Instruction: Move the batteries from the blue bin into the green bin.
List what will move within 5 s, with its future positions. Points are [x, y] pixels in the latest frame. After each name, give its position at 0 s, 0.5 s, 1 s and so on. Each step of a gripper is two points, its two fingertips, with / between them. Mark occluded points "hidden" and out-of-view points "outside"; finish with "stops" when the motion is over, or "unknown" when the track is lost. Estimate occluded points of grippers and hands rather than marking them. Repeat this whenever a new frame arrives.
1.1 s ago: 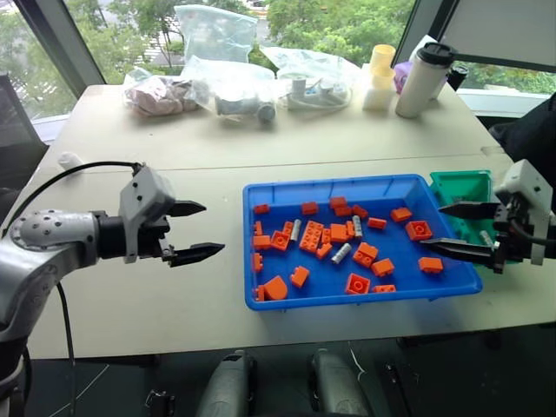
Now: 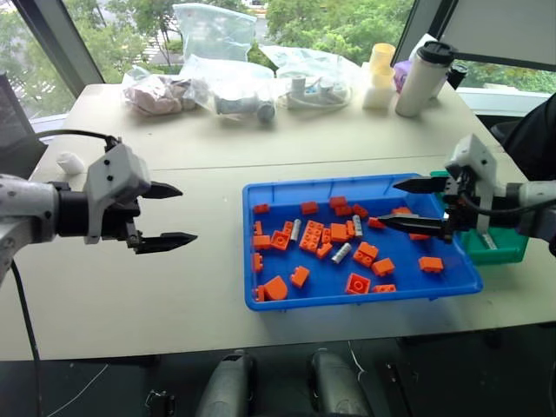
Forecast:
gray battery: [295, 230] [292, 230] [294, 229] [304, 213] [387, 186] [482, 193] [468, 218] hidden hidden hidden hidden
gray battery: [341, 253] [338, 253] [340, 253] [344, 255] [347, 257] [346, 256] [344, 256] [344, 256] [347, 258] [343, 256] [387, 212]
gray battery: [357, 227] [354, 226] [356, 227] hidden [370, 224] [369, 223] [368, 223] [368, 223] [372, 224] hidden hidden
long orange eight-stud brick: [311, 236] [308, 236] [310, 236] [319, 234] [322, 233] [321, 233] [319, 233] [320, 233] [324, 234] stops
square orange brick: [339, 233] [336, 232] [338, 233] [349, 235] [349, 235] [348, 235] [347, 234] [347, 234] [351, 235] stops
small orange brick: [324, 250] [321, 250] [322, 250] [316, 260] [313, 262] [312, 262] [311, 262] [311, 262] [315, 262] stops
small orange brick: [326, 236] hidden hidden [335, 245] [336, 246] [335, 245] [334, 245] [334, 245] [338, 246] stops
hollow square orange brick: [358, 285] [355, 284] [356, 284] [358, 284] [359, 285] [358, 284] [356, 284] [356, 284] [363, 286] [370, 285] [373, 284]
left gripper: [183, 194]/[198, 236] [194, 191]/[209, 235] [207, 196]/[223, 238] [220, 197]/[235, 238] [258, 180]/[273, 223] [304, 166]/[317, 209] [300, 177]/[309, 222] [285, 196]/[289, 242] [281, 196]/[285, 243] [275, 191]/[282, 237] [281, 171]/[291, 216]
right gripper: [393, 186]/[375, 219] [339, 198]/[328, 229] [311, 209]/[300, 239] [308, 203]/[298, 225] [383, 178]/[372, 194] [476, 179]/[468, 182] [454, 190]/[440, 205] [390, 210]/[372, 245] [345, 241]/[343, 280] [343, 247]/[342, 273] [391, 211]/[386, 218]

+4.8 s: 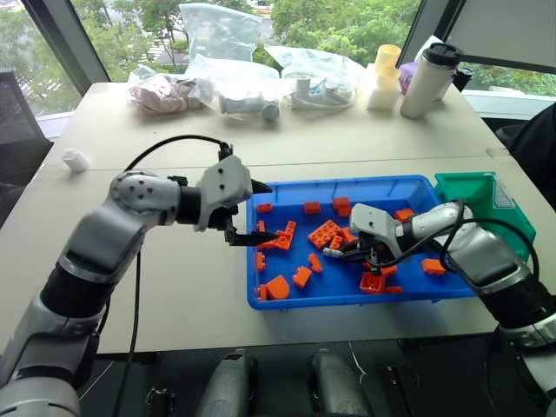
gray battery: hidden [473, 223] [467, 219] hidden hidden hidden hidden hidden [468, 215] [466, 212] [460, 205]
gray battery: [335, 254] [464, 150] [498, 186] [481, 226] hidden hidden hidden [473, 249] [476, 252] [473, 249] [468, 246]
gray battery: hidden [375, 226] [369, 223] [369, 223] [369, 223] [369, 223] [367, 226] [376, 211] [492, 159] [480, 196] [494, 185]
long orange eight-stud brick: [324, 234] [326, 234] [321, 233] [321, 233] [321, 233] [321, 233] [314, 233] [310, 234] [313, 234] [310, 234] [307, 233]
square orange brick: [352, 235] [355, 235] [349, 234] [349, 234] [349, 234] [349, 234] [339, 245] [331, 253] [332, 255] [330, 254] [327, 254]
small orange brick: [315, 262] [317, 263] [312, 262] [312, 262] [312, 262] [312, 262] [305, 261] [299, 260] [300, 260] [298, 260] [295, 260]
small orange brick: [336, 243] [340, 240] [334, 238] [334, 238] [334, 238] [334, 238] [322, 258] [314, 274] [316, 276] [314, 275] [311, 275]
small orange brick: [301, 276] [303, 277] [299, 276] [299, 276] [299, 276] [299, 276] [296, 285] [294, 291] [296, 291] [294, 291] [291, 291]
left gripper: [273, 190]/[280, 235] [294, 143]/[308, 187] [308, 148]/[319, 191] [295, 166]/[301, 210] [290, 175]/[294, 219] [291, 177]/[295, 221] [293, 179]/[298, 222] [296, 177]/[300, 221] [313, 152]/[324, 195] [308, 155]/[321, 195] [274, 158]/[287, 199]
right gripper: [341, 249]/[337, 258] [467, 153]/[459, 159] [501, 188]/[494, 191] [444, 183]/[421, 202] [397, 199]/[372, 225] [373, 219]/[353, 244] [371, 224]/[360, 237] [381, 209]/[374, 216] [494, 161]/[486, 167] [488, 188]/[481, 193] [493, 155]/[451, 175]

